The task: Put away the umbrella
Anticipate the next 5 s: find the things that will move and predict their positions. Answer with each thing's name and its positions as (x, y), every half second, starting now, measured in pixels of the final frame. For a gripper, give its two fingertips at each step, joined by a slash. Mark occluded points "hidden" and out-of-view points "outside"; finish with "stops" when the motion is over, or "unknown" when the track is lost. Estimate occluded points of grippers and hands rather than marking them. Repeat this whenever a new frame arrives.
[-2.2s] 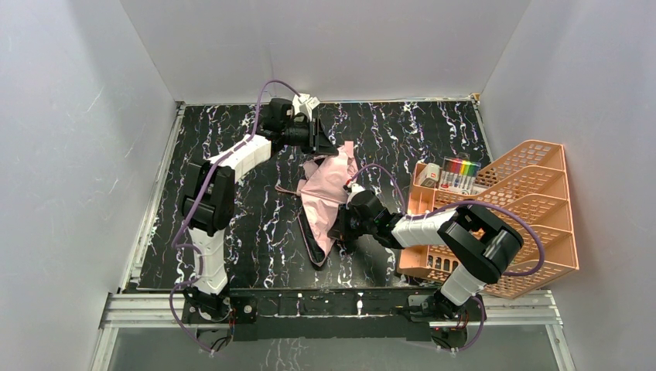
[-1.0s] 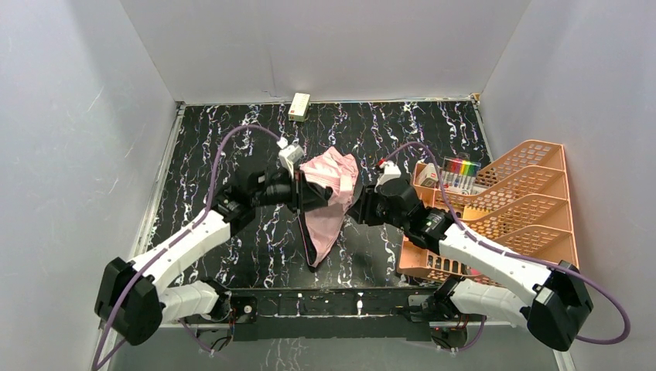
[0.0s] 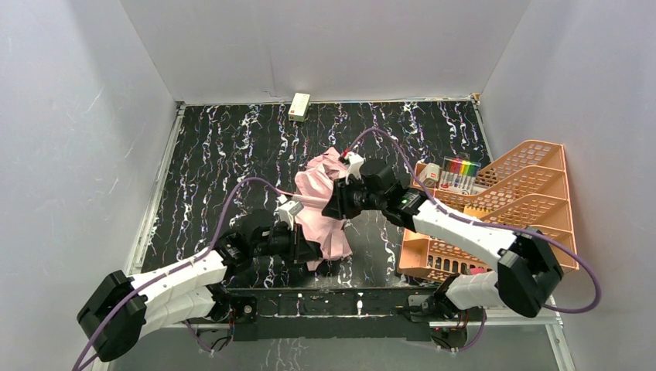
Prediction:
robot's left gripper: (319, 256)/(319, 257) (315, 260)/(318, 262) (305, 254)/(319, 260) (298, 240)/(316, 240) (317, 211)/(318, 211) (323, 216)/(323, 216) (319, 220)/(319, 220) (318, 221)/(318, 221) (317, 222)/(317, 222) stops
robot's right gripper: (322, 211)/(328, 209) (316, 227)/(320, 226) (315, 231)/(320, 230) (318, 232)/(324, 232) (322, 240)/(326, 239) (321, 240)/(325, 239) (337, 247)/(343, 246) (333, 278)/(338, 276) (309, 302)/(313, 296) (334, 228)/(342, 225) (321, 220)/(322, 220)

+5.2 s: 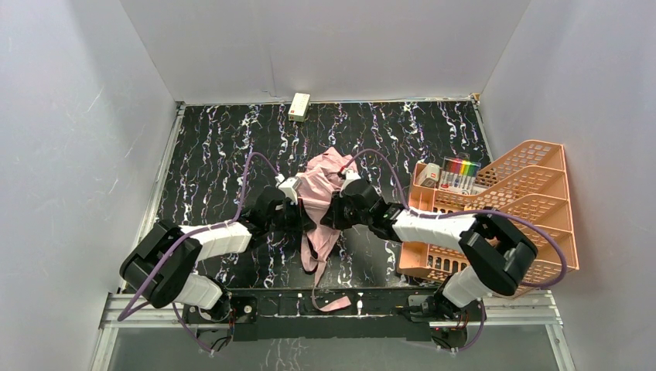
robot's left gripper: (317, 226)/(317, 226) (314, 220)/(315, 220) (295, 172)/(310, 172) (306, 162)/(324, 160) (292, 174)/(312, 166) (300, 184)/(316, 174) (310, 171)/(317, 166) (313, 150)/(313, 150) (306, 164)/(314, 160) (313, 154)/(317, 152) (316, 149)/(316, 149)
robot's right gripper: (322, 220)/(322, 220) (327, 225)/(327, 225) (337, 214)/(337, 214) stops

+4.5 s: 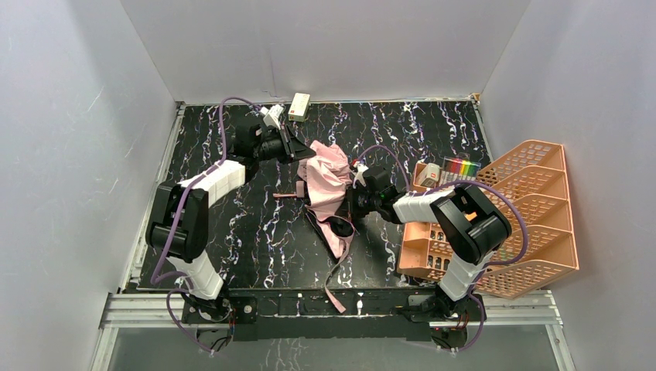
robot's left gripper: (315, 154)/(315, 154) (317, 137)/(317, 137) (329, 165)/(329, 165) (334, 175)/(334, 175) (334, 182)/(334, 182) (335, 230)/(340, 231) (337, 244)/(342, 245) (333, 259)/(338, 260) (333, 261)/(338, 262) (331, 259)/(337, 260) (304, 204)/(319, 204)
robot's right gripper: (336, 215)/(336, 215) (336, 214)/(336, 214) (335, 215)/(335, 215) (329, 233)/(331, 233) (330, 257)/(332, 257) (341, 242)/(346, 242) (353, 230)/(359, 229) (335, 217)/(337, 216) (325, 218)/(325, 218) (327, 230)/(327, 230) (331, 228)/(331, 228)

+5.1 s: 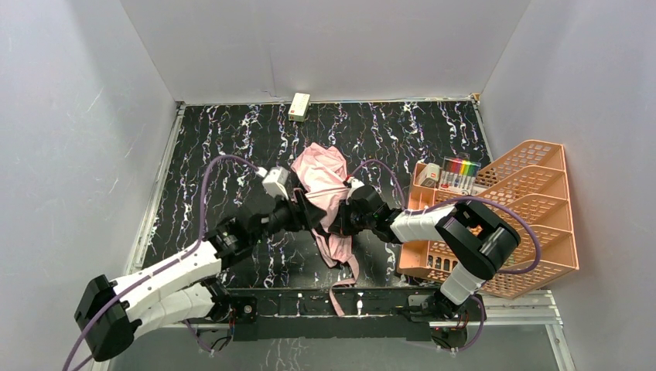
pink folding umbrella: (326, 202) (327, 202) (327, 202) (327, 202) (327, 202) (328, 202) (328, 202) (328, 201) (328, 203) (330, 210) (331, 216)
robot's left gripper: (310, 211)/(325, 212) (286, 179)/(304, 172) (294, 180)/(311, 168) (305, 172)/(314, 162) (312, 160)/(316, 157) (316, 147)/(317, 147) (318, 140)/(318, 140) (325, 145)/(325, 145) (334, 203)/(334, 203) (341, 231)/(341, 231) (334, 251)/(343, 253)
robot's right gripper: (331, 228)/(331, 228) (331, 228)/(331, 228) (330, 229)/(330, 229) (331, 229)/(331, 229) (331, 229)/(331, 229) (331, 229)/(331, 229) (331, 229)/(331, 229) (330, 229)/(330, 229) (332, 232)/(332, 232) (348, 225)/(349, 225) (355, 220)/(356, 220)

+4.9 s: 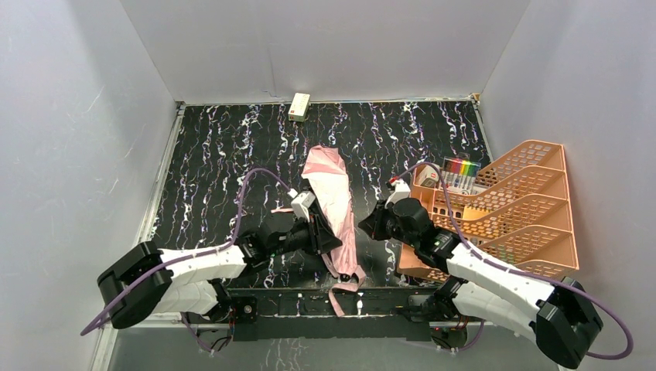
robot's left gripper: (340, 242)/(342, 243) (334, 253)/(344, 255) (332, 260)/(340, 262) (330, 259)/(341, 262) (317, 245)/(331, 246) (286, 190)/(305, 184) (306, 151)/(324, 148) (319, 142)/(334, 146) (337, 152)/(350, 161) (335, 155)/(341, 159) (336, 161)/(340, 164)
robot's right gripper: (359, 223)/(360, 223) (344, 215)/(345, 215) (329, 222)/(329, 222) (331, 232)/(331, 232) stops

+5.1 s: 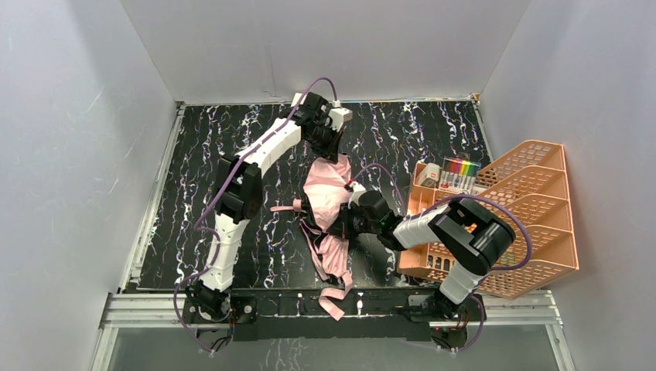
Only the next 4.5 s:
pink folding umbrella: (327, 216) (326, 212) (324, 212) (321, 213) (320, 220) (322, 228) (324, 229) (327, 236) (331, 242) (335, 249)
robot's left gripper: (338, 162)/(338, 162) (337, 141)/(337, 141) (336, 149)/(336, 149) (316, 141)/(316, 141) (318, 167)/(319, 166) (332, 194)/(332, 194) (334, 217)/(334, 217) (331, 251)/(331, 251) (332, 255)/(332, 255) (337, 267)/(337, 267)
robot's right gripper: (328, 232)/(328, 232) (328, 232)/(328, 232) (327, 231)/(327, 231) (326, 230)/(326, 230) (324, 229)/(324, 229) (321, 230)/(321, 230) (321, 229)/(321, 229) (327, 235)/(327, 235) (348, 231)/(350, 231) (343, 232)/(344, 231)

